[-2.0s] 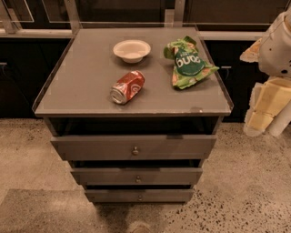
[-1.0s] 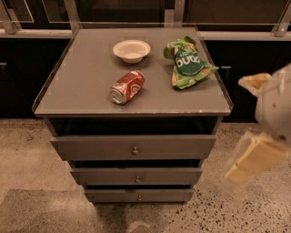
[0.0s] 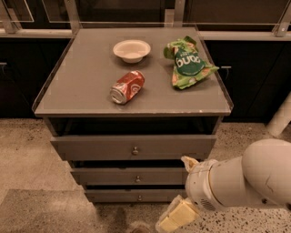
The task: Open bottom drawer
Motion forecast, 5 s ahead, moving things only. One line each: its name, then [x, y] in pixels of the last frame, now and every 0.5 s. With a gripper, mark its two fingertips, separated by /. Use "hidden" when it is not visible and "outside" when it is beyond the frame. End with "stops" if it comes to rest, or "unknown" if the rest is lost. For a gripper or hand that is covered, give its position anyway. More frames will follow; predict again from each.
robot gripper with yellow fingers: [161, 229]/[182, 158] [155, 227]/[180, 163] [143, 228]/[170, 178] [141, 222]/[170, 178] [140, 221]/[168, 179] [139, 222]/[166, 181] [139, 223]/[163, 183] [136, 227]/[162, 192] [133, 230]/[161, 200] [132, 231]/[161, 205] [137, 230]/[163, 203]

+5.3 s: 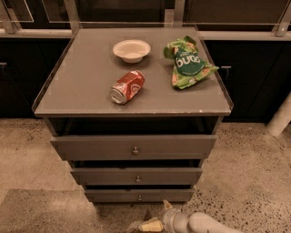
gray drawer with metal knob: [139, 194] [139, 194] [139, 194] [139, 194] [139, 194] [139, 194] [139, 194] [139, 194] [139, 194] [139, 197] [138, 200]
robot gripper with yellow fingers: [140, 228]/[165, 201] [143, 220]/[165, 194] [145, 216]/[166, 189] [144, 213]/[167, 188] [144, 211]/[167, 187] [145, 208]/[169, 186] [146, 204]/[170, 184] [147, 202]/[170, 184] [147, 202]/[169, 185] [146, 206]/[167, 188] [145, 209]/[166, 190]

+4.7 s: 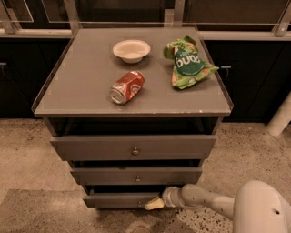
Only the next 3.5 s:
gray drawer with metal knob: [139, 198] [138, 201] [139, 205] [139, 209] [139, 211] stops
robot gripper with yellow fingers: [145, 208]/[166, 189] [145, 210]/[167, 191] [147, 212]/[168, 196] [150, 216]/[170, 202] [156, 221]/[173, 207] [160, 219]/[175, 205] [181, 200]/[193, 187] [181, 200]/[193, 187]

